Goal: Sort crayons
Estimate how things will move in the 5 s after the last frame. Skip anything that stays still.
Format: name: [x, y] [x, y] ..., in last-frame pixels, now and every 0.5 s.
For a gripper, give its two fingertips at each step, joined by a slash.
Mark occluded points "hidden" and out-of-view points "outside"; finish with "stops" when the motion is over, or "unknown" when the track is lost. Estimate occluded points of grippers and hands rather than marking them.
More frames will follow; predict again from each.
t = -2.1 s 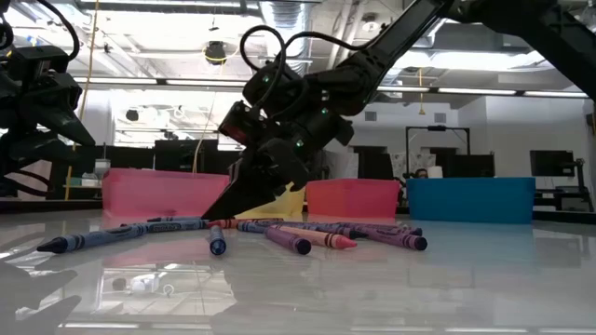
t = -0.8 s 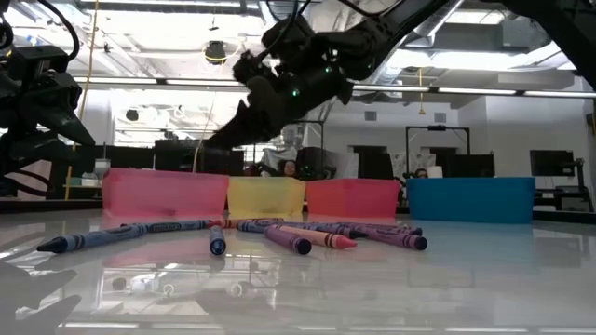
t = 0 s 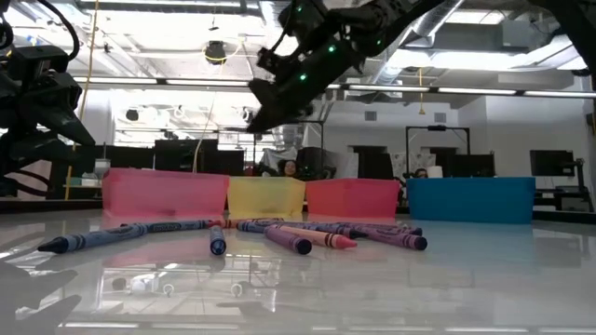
blue crayon: [242, 130] [311, 146] [330, 173] hidden hidden hidden hidden hidden hidden hidden hidden
blue crayon: [168, 226] [168, 226] [168, 226] [168, 226] [168, 226] [168, 226] [168, 226] [167, 226] [163, 225] [159, 225] [151, 225]
robot's right gripper: [251, 128]/[251, 128] [321, 146]/[321, 146] [338, 171]/[339, 171] [339, 181]/[343, 180] [314, 169]/[321, 172] [285, 111]/[286, 119] [253, 135]/[248, 138] [251, 197]/[246, 198] [260, 245]/[256, 244] [260, 250]/[258, 247] [253, 234]/[253, 234]

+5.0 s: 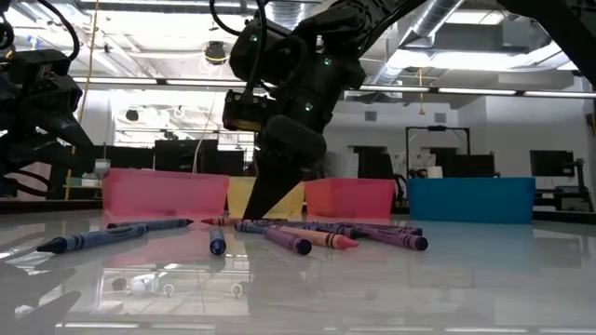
red crayon: [239, 221] [233, 200] [218, 143] [236, 154] [254, 166] [265, 172] hidden hidden hidden hidden hidden
robot's right gripper: [253, 234]/[253, 234] [235, 198]/[235, 198] [221, 143]/[221, 143] [246, 150]/[246, 150] [263, 156]/[264, 156] [265, 178]/[266, 178] [266, 179]/[268, 180] [267, 179]/[270, 180] [282, 171]/[285, 172] [355, 188]/[356, 188] [391, 194]/[391, 194]

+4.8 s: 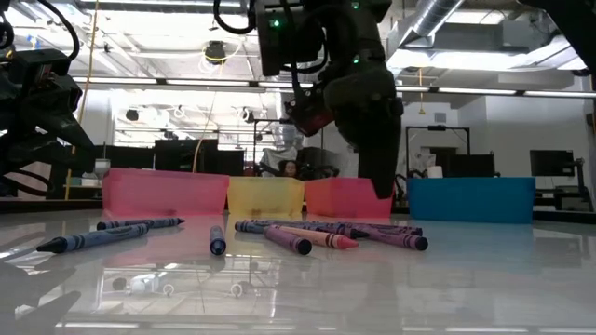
purple crayon: [361, 227] [361, 227] [361, 227] [367, 227] [374, 228] [357, 226] [300, 213] [229, 182] [203, 144] [203, 114] [211, 119]
robot's right gripper: [389, 195]/[389, 195] [395, 206]/[395, 207] [391, 208]/[390, 208] [387, 230]/[386, 229] [385, 229]/[385, 229] [378, 228]/[378, 228] [307, 214]/[307, 214] [233, 185]/[233, 185] [180, 120]/[181, 120] [211, 117]/[211, 117] [213, 120]/[214, 120]

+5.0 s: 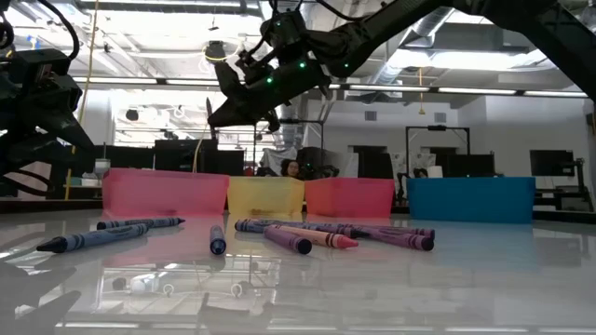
purple crayon: [211, 119] [204, 134] [200, 143] [201, 147] [205, 158] [208, 165] hidden hidden hidden hidden hidden
robot's right gripper: [213, 120]/[214, 120] [205, 133]/[206, 134] [202, 144]/[203, 144] [204, 149]/[205, 149] [207, 154]/[208, 154] [213, 161]/[214, 161] [211, 159]/[216, 162] [250, 138]/[255, 142] [393, 156]/[393, 157] [419, 187]/[418, 187] [383, 188]/[382, 194]

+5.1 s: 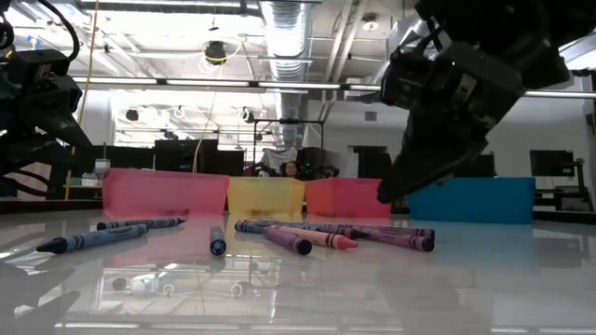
purple crayon: [395, 238] [393, 238] [392, 238] [392, 238] [392, 238] [395, 238] [400, 237] [403, 196] [383, 133] [279, 83] [193, 74]
purple crayon: [388, 231] [386, 231] [384, 232] [384, 232] [384, 232] [403, 233] [437, 231] [465, 229] [486, 227] [501, 225] [515, 224]
robot's right gripper: [379, 188]/[379, 194] [378, 224]/[378, 227] [373, 198]/[374, 202] [367, 161]/[371, 166] [368, 160]/[374, 166] [363, 208]/[370, 211] [362, 240]/[369, 237] [379, 217]/[379, 217] [360, 122]/[361, 122] [259, 51]/[260, 51] [197, 64]/[197, 64]

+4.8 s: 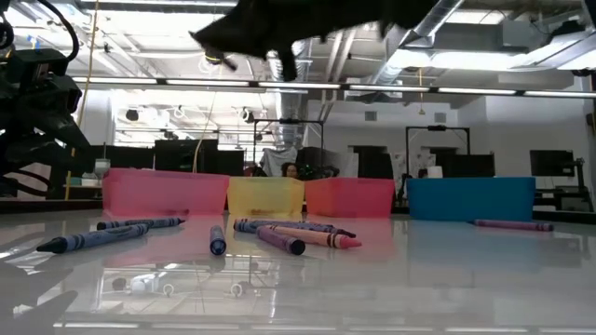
purple crayon: [216, 53] [173, 100] [188, 128] hidden hidden hidden hidden hidden hidden hidden hidden
purple crayon: [510, 224] [522, 224] [530, 223] [532, 223] [535, 223] [537, 222] [537, 222] [537, 222] [537, 222] [537, 222] [527, 223]
robot's right gripper: [207, 39]/[207, 40] [157, 86]/[157, 86] [182, 115]/[183, 115] [187, 128]/[188, 128] [190, 133]/[196, 136] [232, 116]/[238, 120] [401, 122]/[405, 121] [574, 168]/[577, 161] outside [571, 203]/[577, 196] [549, 229]/[556, 224]

